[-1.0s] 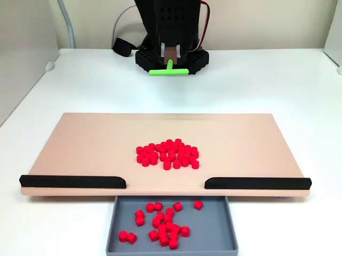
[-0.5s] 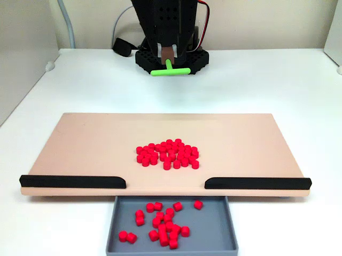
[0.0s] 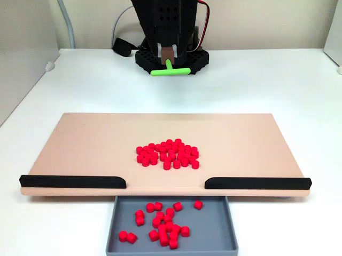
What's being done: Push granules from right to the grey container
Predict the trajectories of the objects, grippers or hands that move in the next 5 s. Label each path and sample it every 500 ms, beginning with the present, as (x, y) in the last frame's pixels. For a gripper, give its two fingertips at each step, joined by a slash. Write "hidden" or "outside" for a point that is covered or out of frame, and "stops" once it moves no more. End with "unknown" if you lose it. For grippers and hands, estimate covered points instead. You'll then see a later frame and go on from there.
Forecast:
green T-shaped pusher with brown handle: (169, 63) (169, 63) (169, 63) (163, 57) (145, 53) (106, 79) (95, 109) (98, 130) (99, 139) (98, 147) (103, 150)
gripper: (159, 53)/(166, 53) (159, 53)/(165, 53) (159, 53)/(165, 53) (159, 45)/(165, 45) (124, 46)/(129, 46) (78, 73)/(82, 70) (63, 113)/(67, 110) (73, 126)/(77, 123) (73, 134)/(76, 130) (70, 144)/(74, 140) (75, 149)/(78, 145)

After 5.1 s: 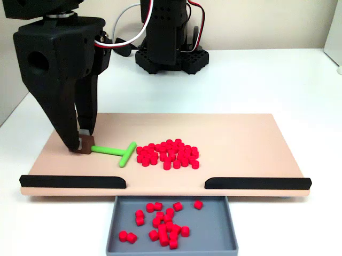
green T-shaped pusher with brown handle: (105, 150) (112, 151) (119, 154) (126, 159) (132, 162) (138, 166) (142, 170) (149, 165) (164, 94) (170, 65) (171, 69)
pile of red granules: (169, 154) (170, 154) (172, 155) (174, 157) (176, 158) (177, 159) stops
gripper: (77, 150)/(81, 146) (84, 151)/(87, 147) (94, 152)/(98, 149) (99, 153)/(105, 150) (106, 154)/(112, 151) (114, 155)/(121, 152) (124, 155)/(131, 153) (135, 158)/(142, 158) (161, 73)/(168, 73) (163, 52)/(169, 52) (164, 60)/(171, 60)

